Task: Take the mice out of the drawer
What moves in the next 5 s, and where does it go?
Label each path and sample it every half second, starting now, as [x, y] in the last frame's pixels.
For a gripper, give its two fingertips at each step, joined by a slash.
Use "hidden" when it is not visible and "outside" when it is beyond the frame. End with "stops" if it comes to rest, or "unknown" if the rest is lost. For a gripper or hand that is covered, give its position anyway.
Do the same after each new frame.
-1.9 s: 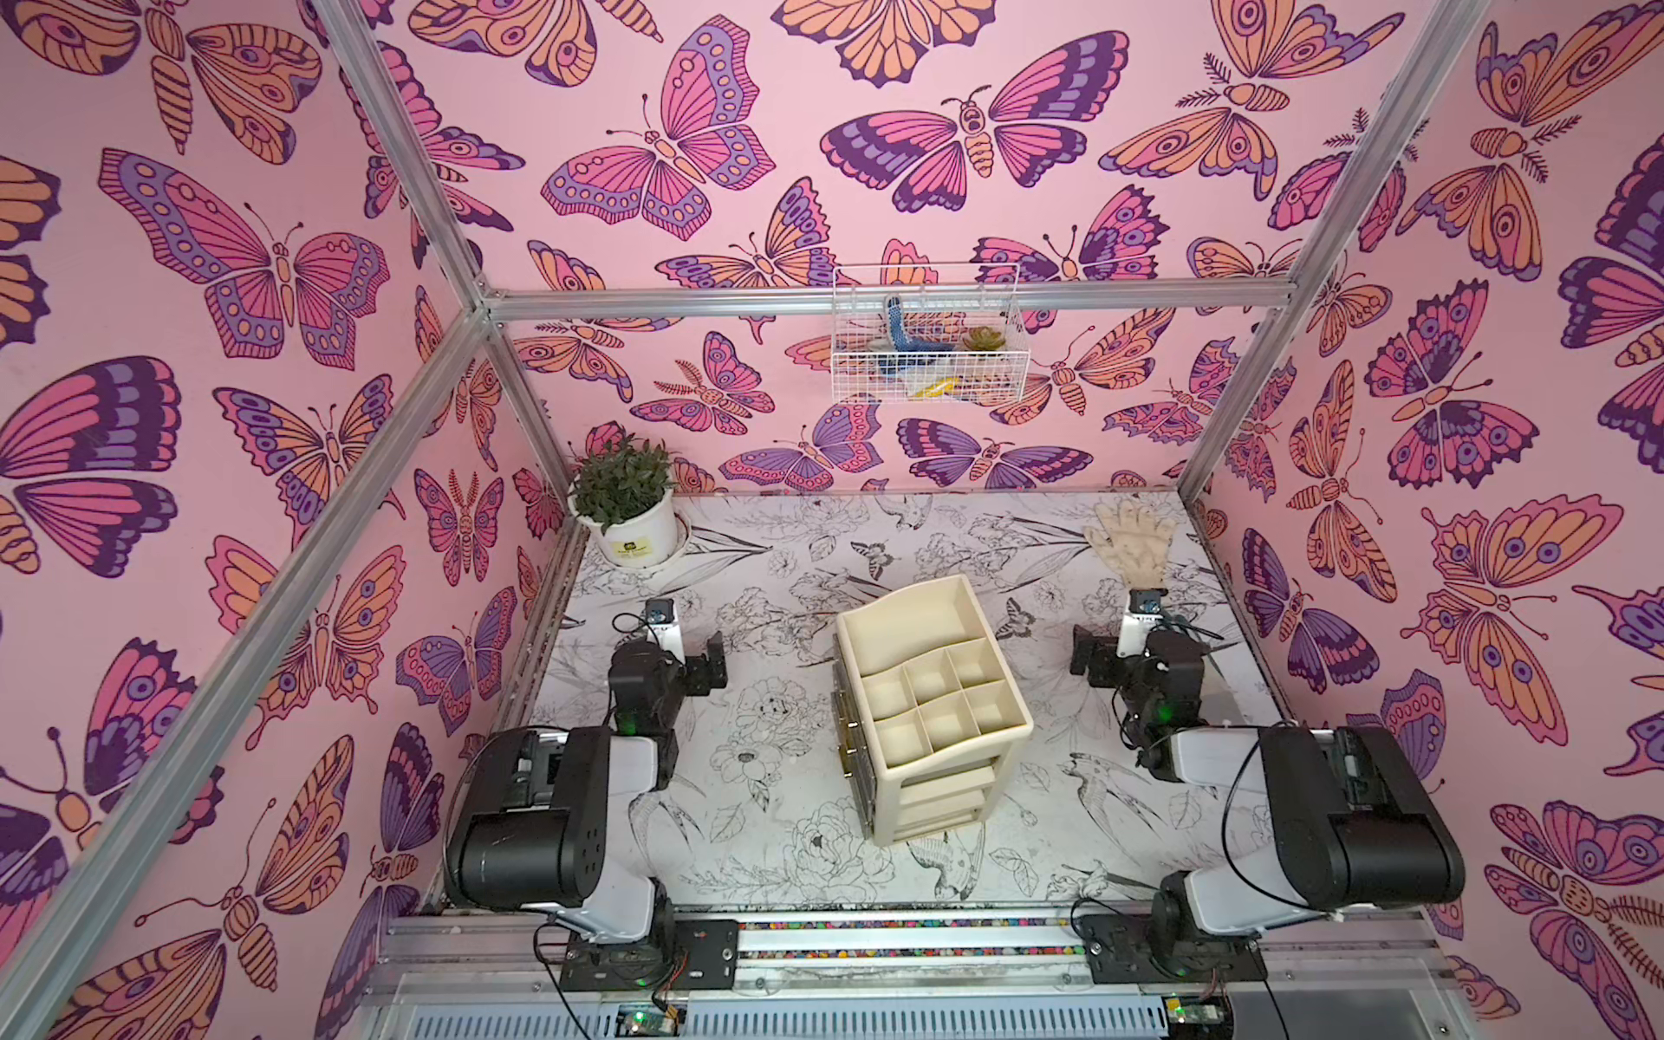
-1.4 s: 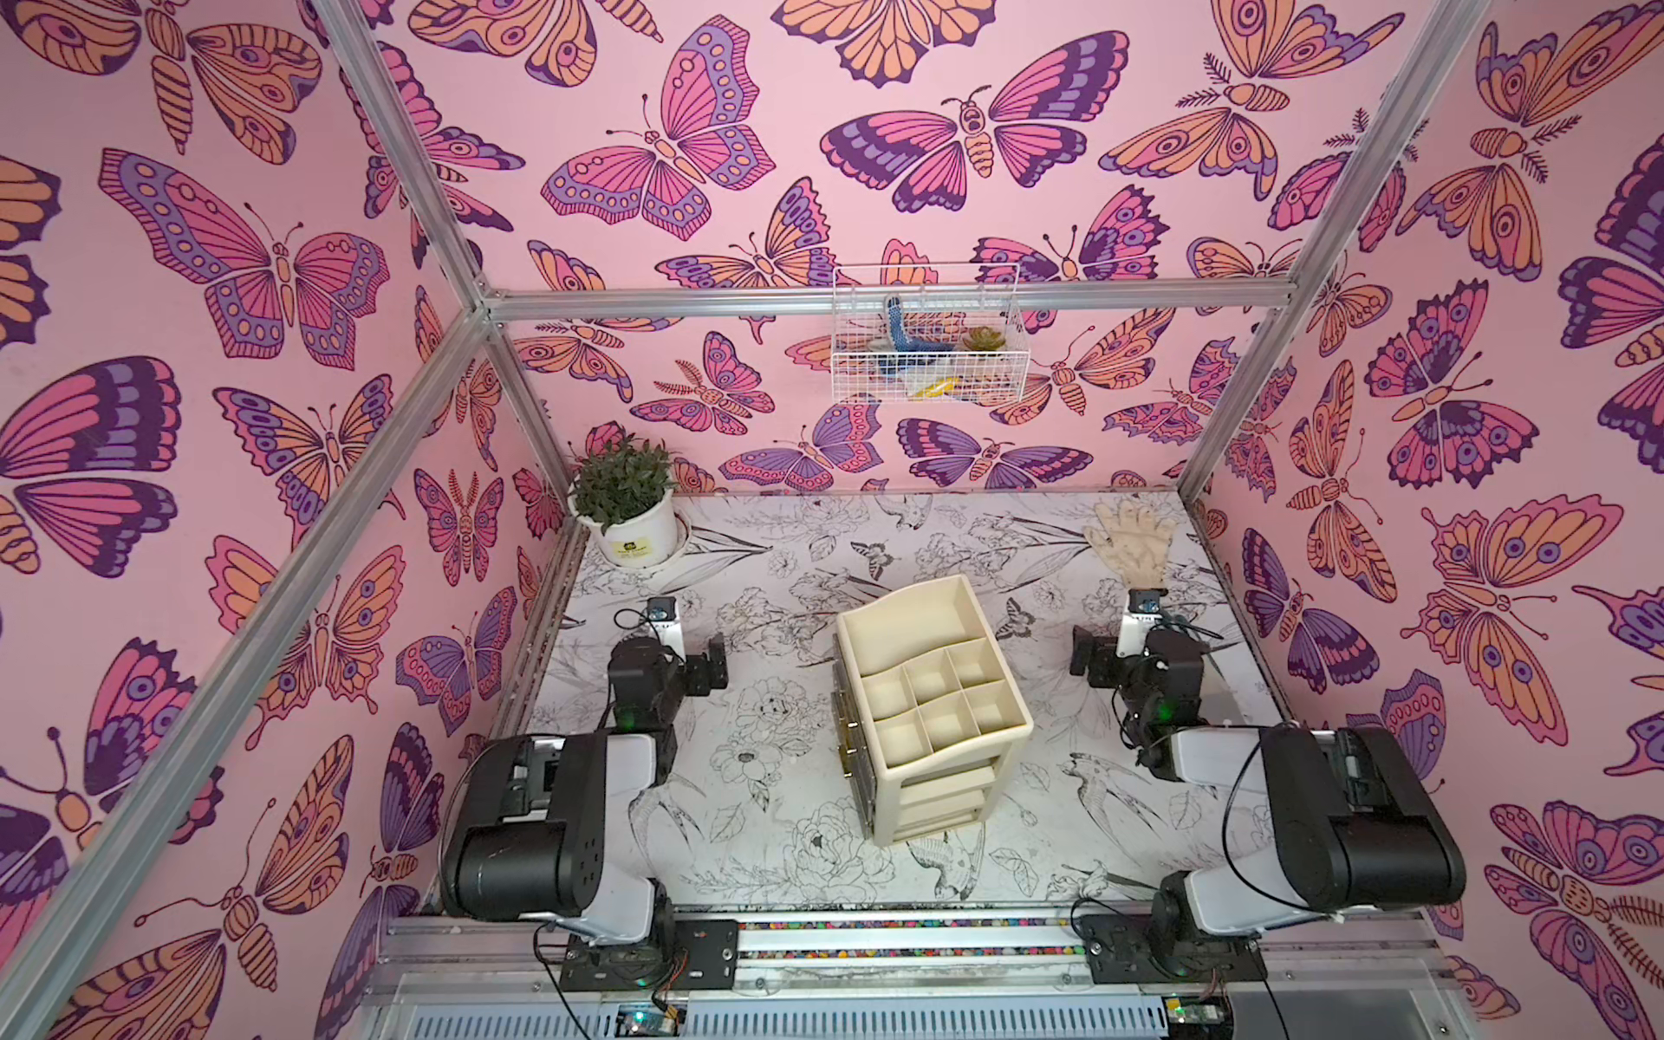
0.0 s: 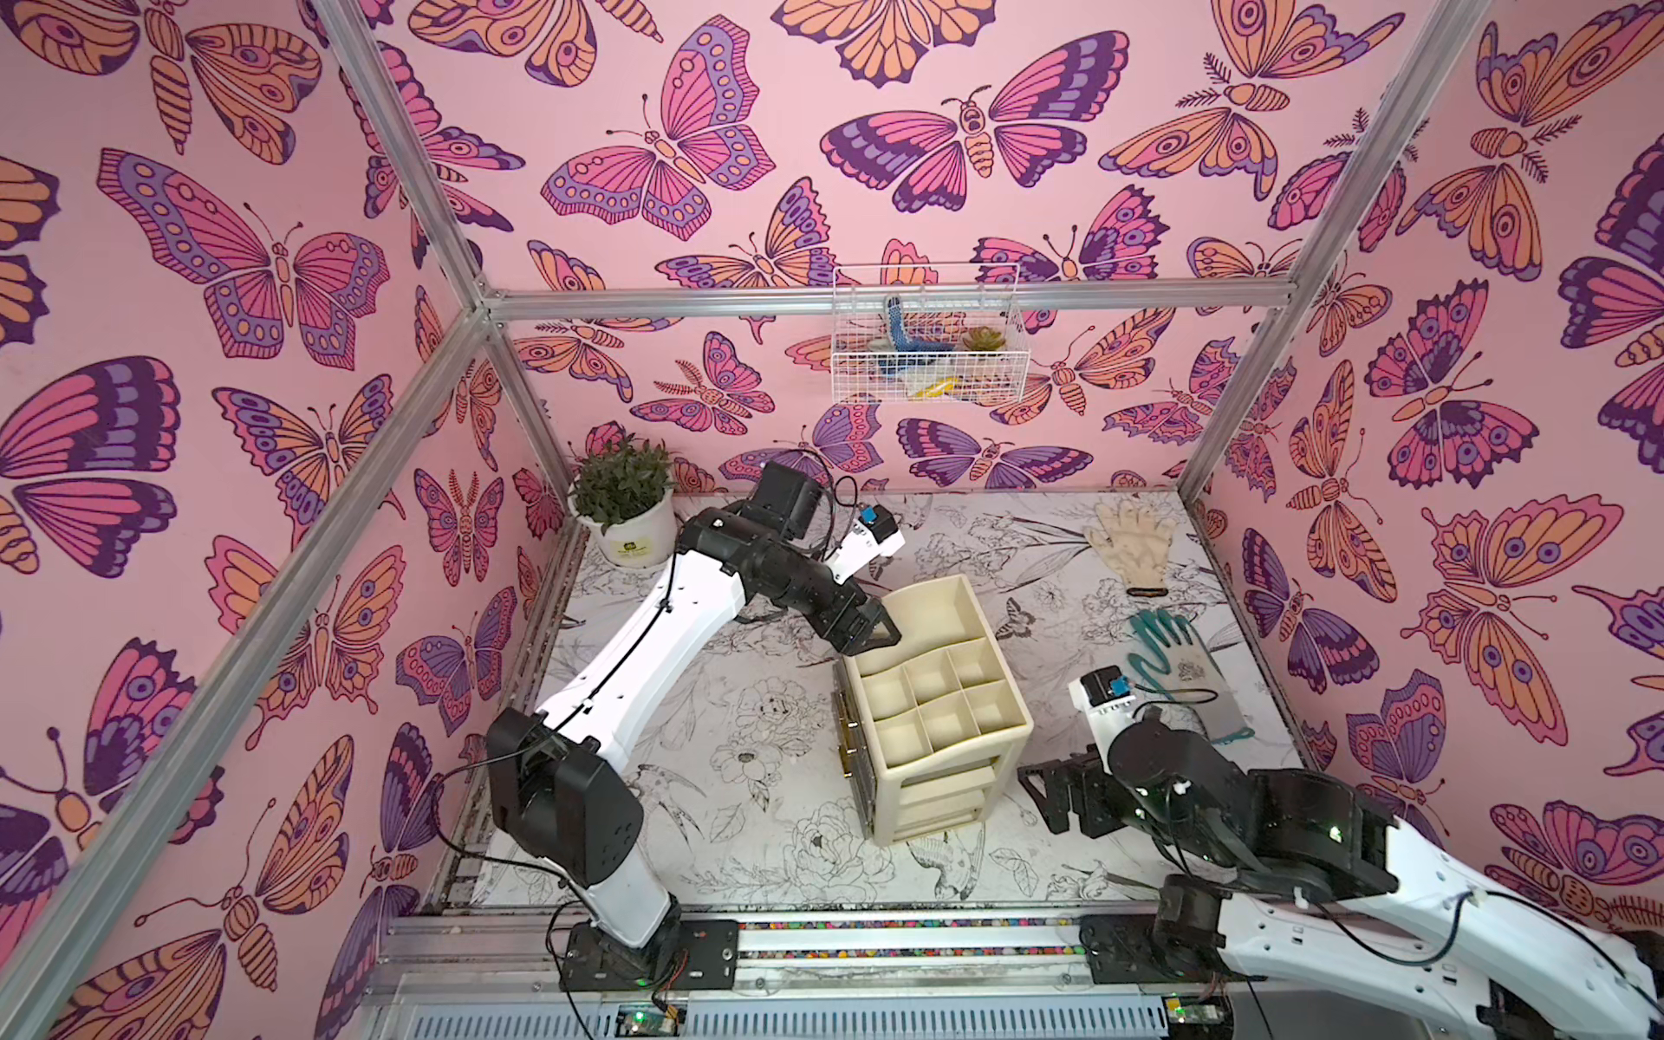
cream desk organizer: [928, 707] [928, 707] [928, 707] [928, 707] [993, 683] [1018, 670] [1031, 659] stops
translucent gray drawer: [892, 720] [892, 720] [892, 720] [892, 720] [952, 699] [978, 684] [992, 672] [999, 665] [1001, 663] [977, 665] [953, 667]
robot's left gripper: [865, 603]/[898, 640] [754, 513]/[821, 549] [713, 607]/[783, 619] [734, 676]/[800, 679] [786, 675]/[843, 674] [878, 640]/[909, 631] [939, 645]/[958, 636] [960, 637]/[971, 630] [972, 641]/[977, 636] [936, 651]/[939, 648] [842, 631]/[894, 616]
robot's right gripper: [1020, 773]/[1086, 753] [997, 643]/[1073, 620] [959, 608]/[1015, 588] [961, 619]/[989, 609] [1013, 592]/[1019, 591] [1058, 573]/[1064, 573] [1060, 566]/[1066, 566] stops

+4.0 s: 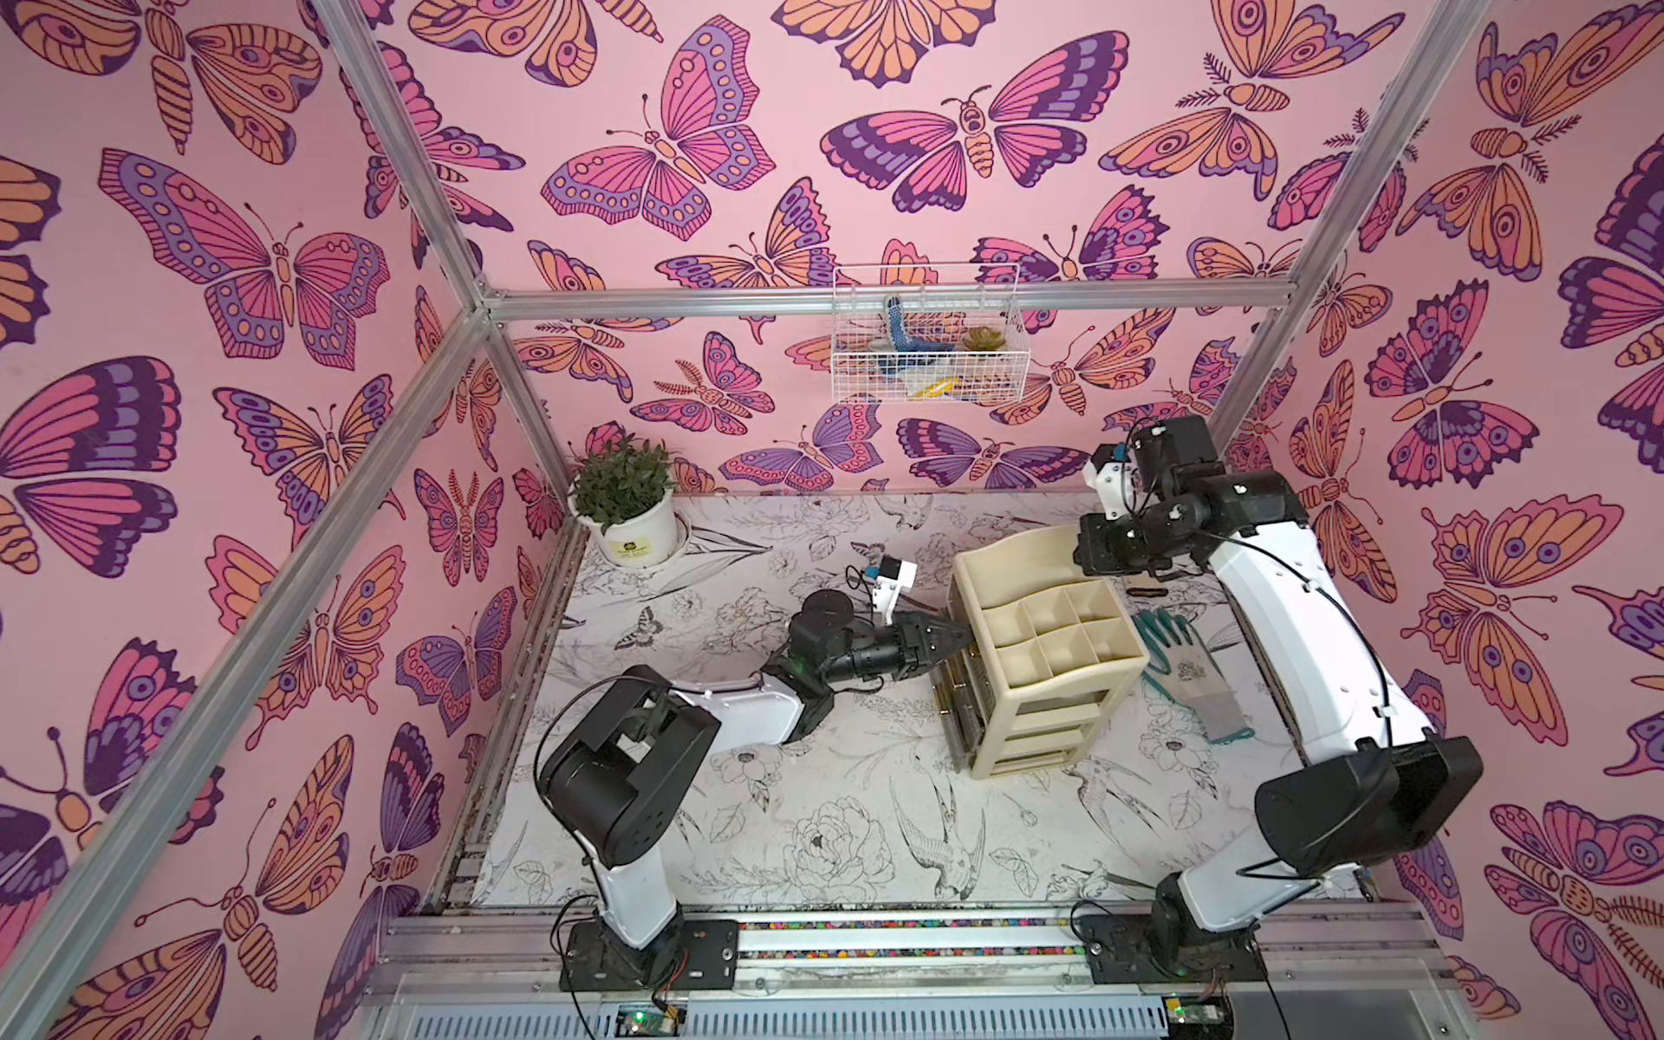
translucent gray drawer: [1001, 663] [977, 665] [953, 667] [932, 664] [920, 660] [920, 660] [920, 660] [923, 659] [928, 654] [933, 650] [944, 645]
black computer mouse: hidden hidden [944, 686] [927, 688] [910, 689] [910, 689] [910, 689] [911, 687] [915, 681] [918, 676] [931, 671]
robot's left gripper: [972, 641]/[977, 636] [936, 651]/[939, 648] [842, 631]/[894, 616] [828, 639]/[897, 648] [803, 622]/[874, 639] [733, 625]/[803, 619] [697, 663]/[763, 643] stops
robot's right gripper: [1072, 558]/[1077, 558] [1066, 560]/[1071, 560] [1068, 559]/[1073, 560] [1068, 559]/[1073, 560] [1068, 559]/[1074, 559] [1005, 494]/[1047, 482] [906, 659]/[940, 627] [894, 702]/[935, 658] [892, 702]/[929, 659] [904, 681]/[932, 652] [914, 671]/[952, 634]

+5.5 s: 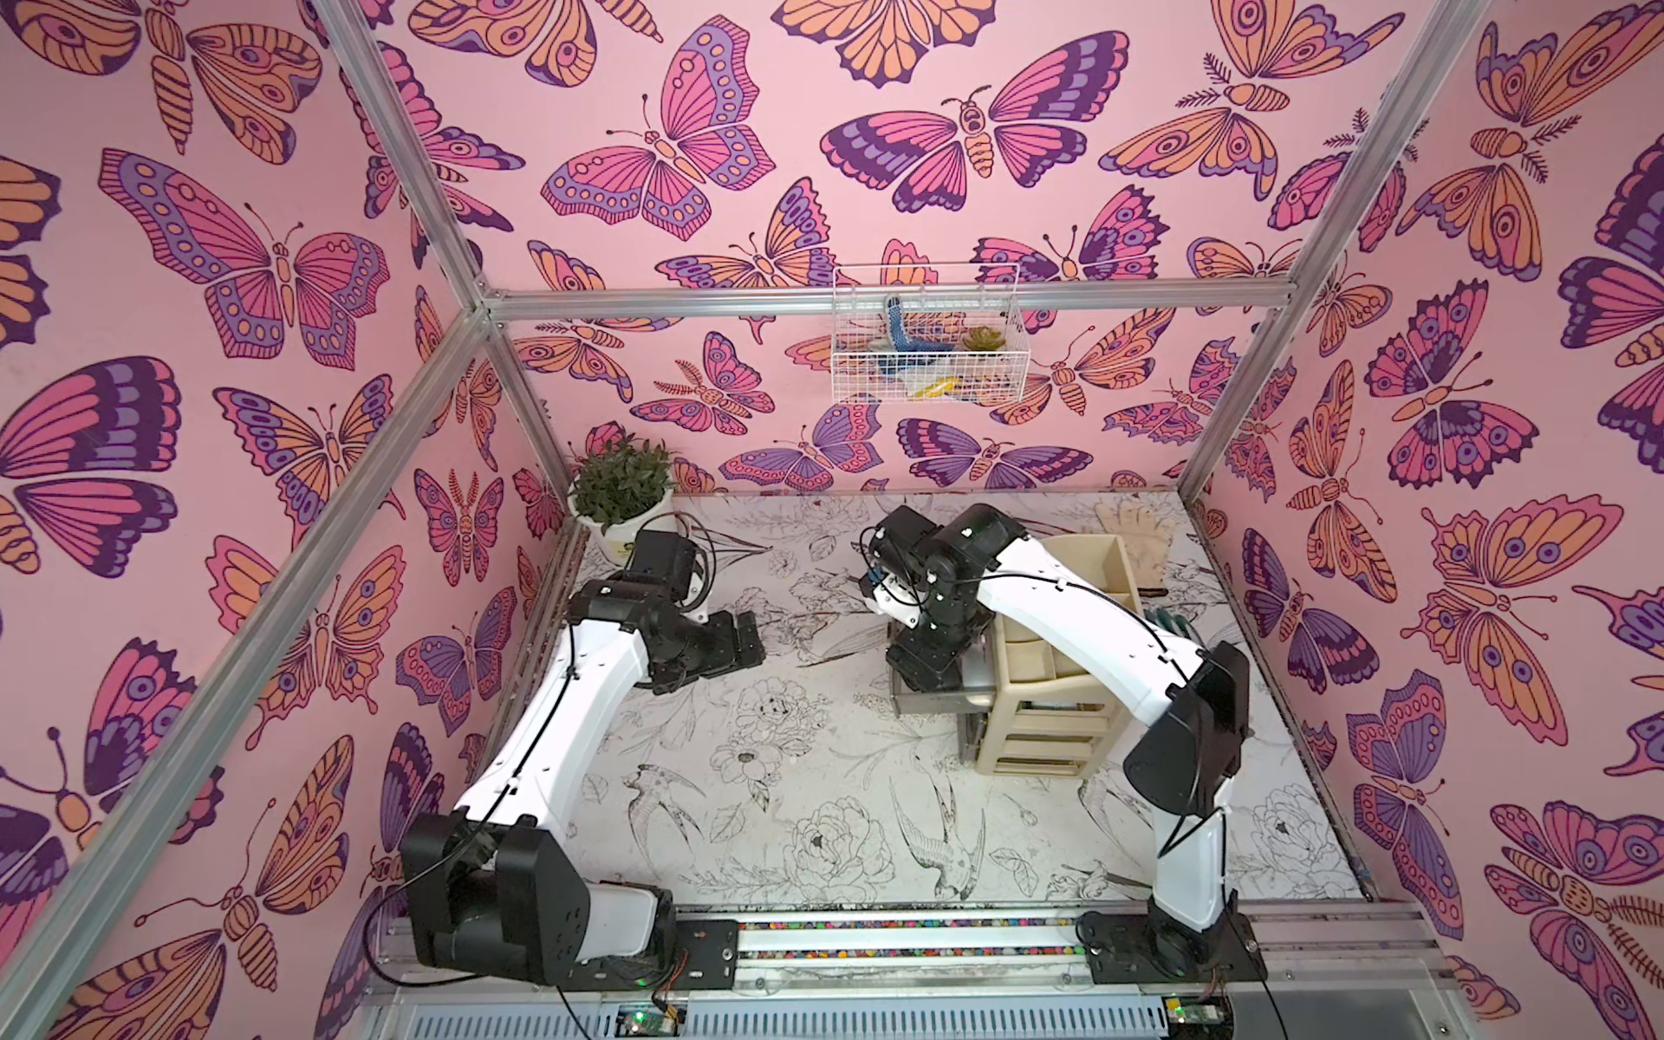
black computer mouse: [928, 666] [931, 650] [935, 641] [938, 642] [928, 644] [934, 634] [939, 603] [866, 718] [780, 819] stops
robot's left gripper: [698, 674]/[763, 654] [700, 675]/[764, 654] [693, 670]/[759, 649] [691, 665]/[757, 644] [691, 665]/[757, 644] [691, 665]/[757, 644] [691, 665]/[757, 644] [667, 652]/[733, 626] [604, 650]/[668, 609] [612, 662]/[675, 620] [618, 657]/[680, 615]
robot's right gripper: [911, 687]/[948, 645] [925, 670]/[955, 635] [912, 624]/[946, 589] [931, 647]/[972, 605] [914, 662]/[953, 618] [924, 652]/[951, 623] [926, 618]/[956, 588] [855, 734]/[884, 696] [770, 827]/[808, 803] [751, 843]/[794, 826] [763, 755]/[830, 729]

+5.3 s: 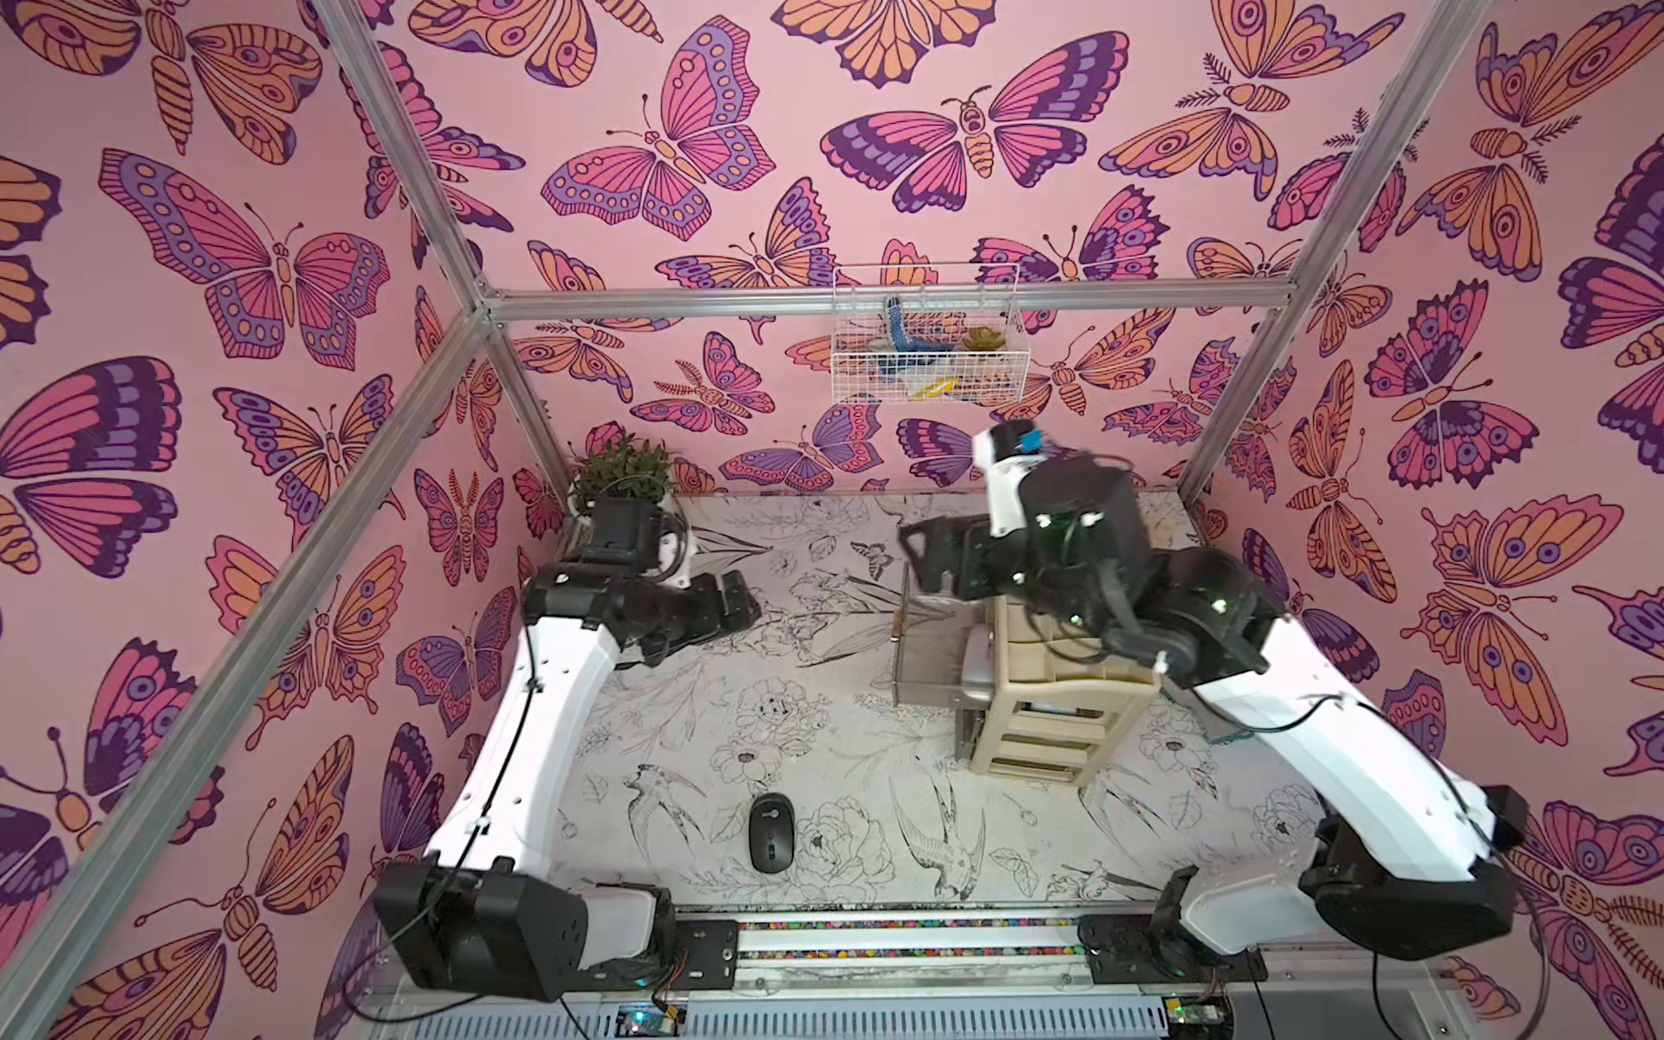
robot's left gripper: [694, 635]/[758, 611] [850, 602]/[917, 610] [948, 631]/[949, 632] [990, 641]/[992, 641] [1002, 658]/[1004, 658] [996, 661]/[997, 661] [931, 653]/[933, 654] [921, 638]/[923, 638] [870, 606]/[935, 617] [769, 619]/[842, 619] [673, 634]/[743, 613]
robot's right gripper: [896, 537]/[970, 529] [1101, 572]/[1179, 586] [1099, 580]/[1172, 596] [1086, 573]/[1154, 590] [1077, 573]/[1143, 590] [1076, 573]/[1142, 589] [1071, 569]/[1135, 584] [1065, 571]/[1129, 585] [1060, 555]/[1127, 561] [928, 562]/[991, 527] [916, 642]/[968, 592]

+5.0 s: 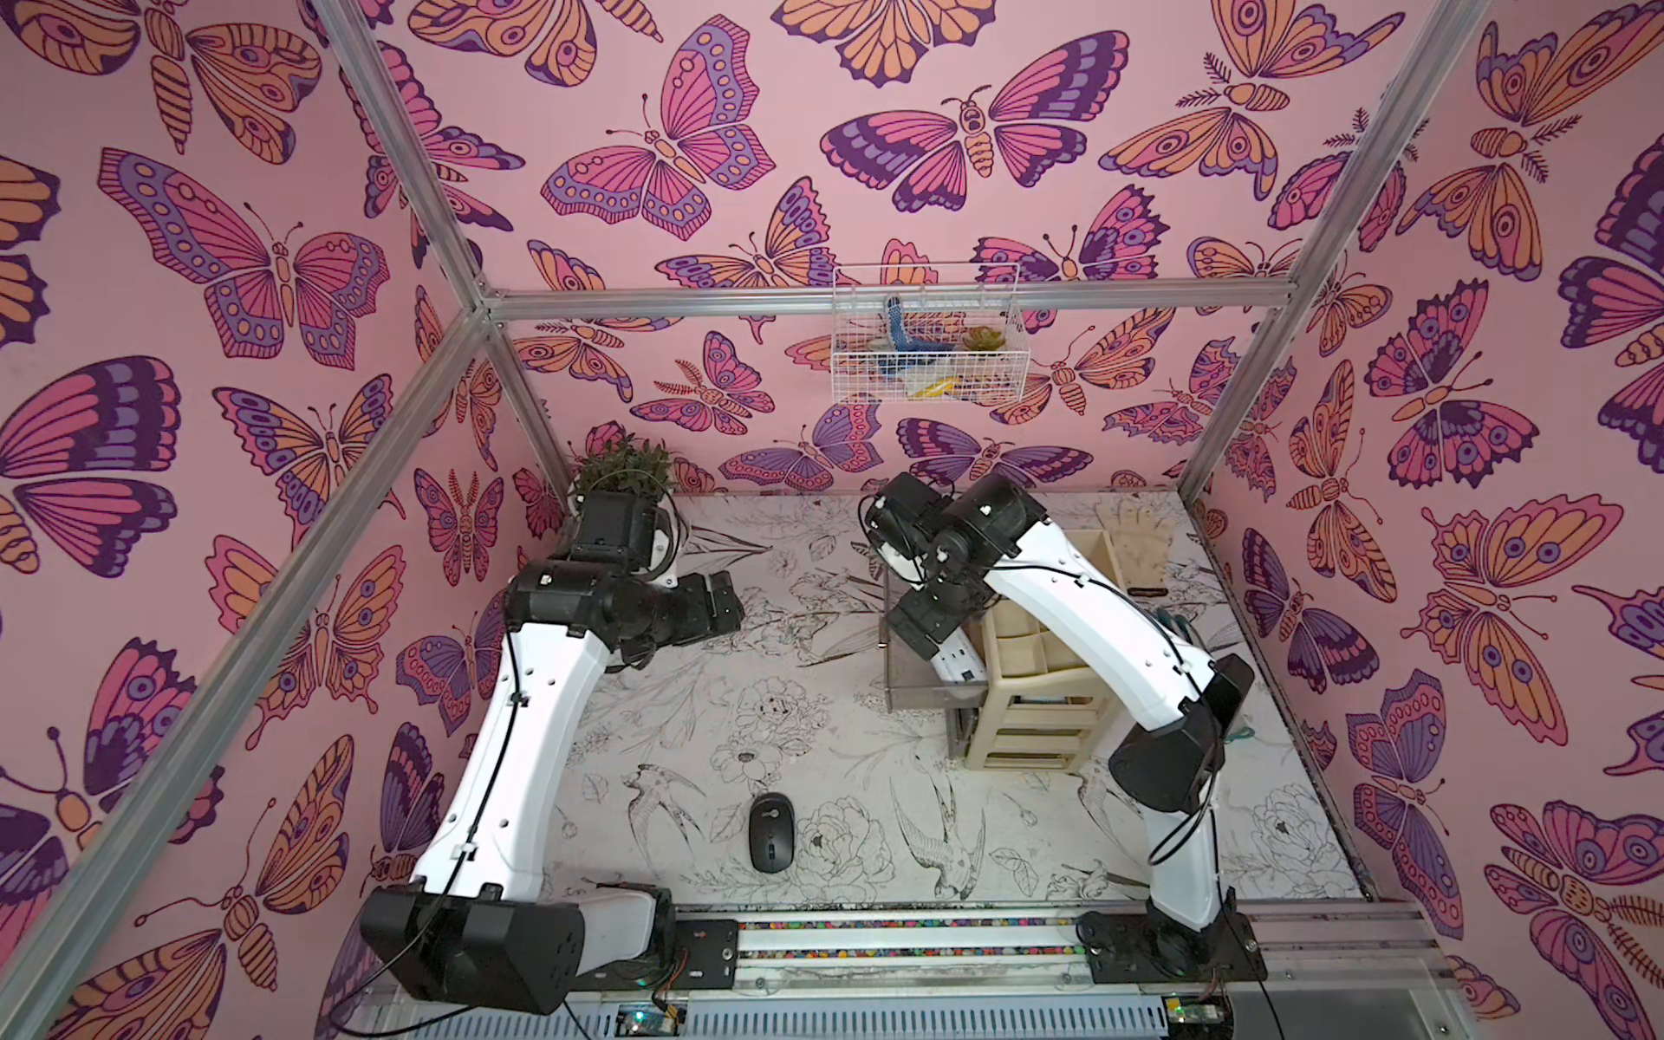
robot's left gripper: [673, 634]/[743, 613] [681, 643]/[749, 622] [681, 651]/[749, 632] [682, 651]/[750, 632] [683, 659]/[753, 642] [693, 656]/[764, 642] stops
robot's right gripper: [916, 642]/[968, 592] [921, 659]/[970, 610] [931, 654]/[981, 606] [935, 651]/[966, 624] [934, 659]/[961, 632] [934, 647]/[961, 620] [928, 624]/[946, 606] [935, 658]/[979, 608] [919, 639]/[966, 597] [919, 640]/[973, 605] [916, 652]/[969, 617]

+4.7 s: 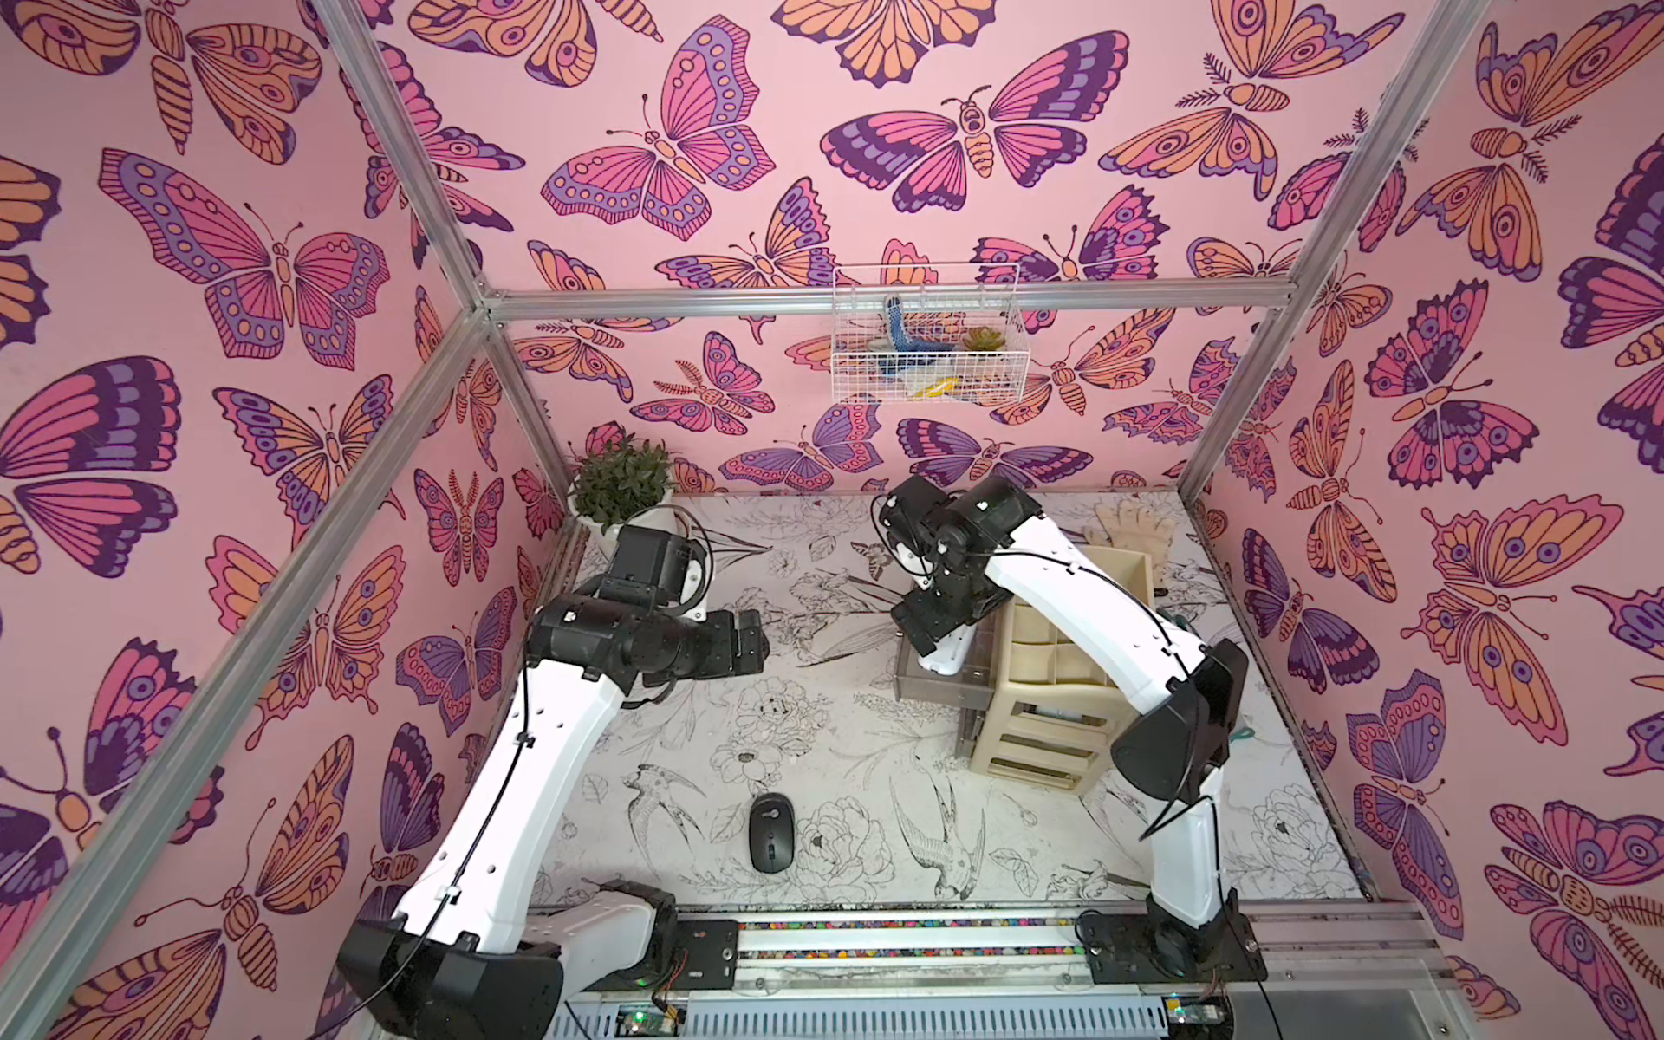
white computer mouse: [949, 642] [954, 647] [966, 650] [979, 625] [960, 598] [907, 623] [863, 642] [858, 650] [853, 665] [822, 758] [809, 837]
robot's left gripper: [696, 659]/[768, 648] [696, 661]/[767, 652] [696, 661]/[768, 652] [695, 663]/[767, 654] [725, 647]/[790, 640] [811, 644]/[849, 666] [829, 632]/[866, 660] [845, 622]/[867, 639] [843, 635]/[865, 649] [815, 746]/[850, 754] [792, 814]/[835, 817]
robot's right gripper: [917, 646]/[972, 611] [922, 664]/[971, 624] [934, 673]/[982, 628] [953, 647]/[984, 622] [934, 623]/[965, 601] [880, 661]/[888, 643] [856, 674]/[859, 655] [850, 681]/[853, 660] [848, 690]/[855, 654] [977, 584]/[1018, 559] [996, 609]/[1049, 588]

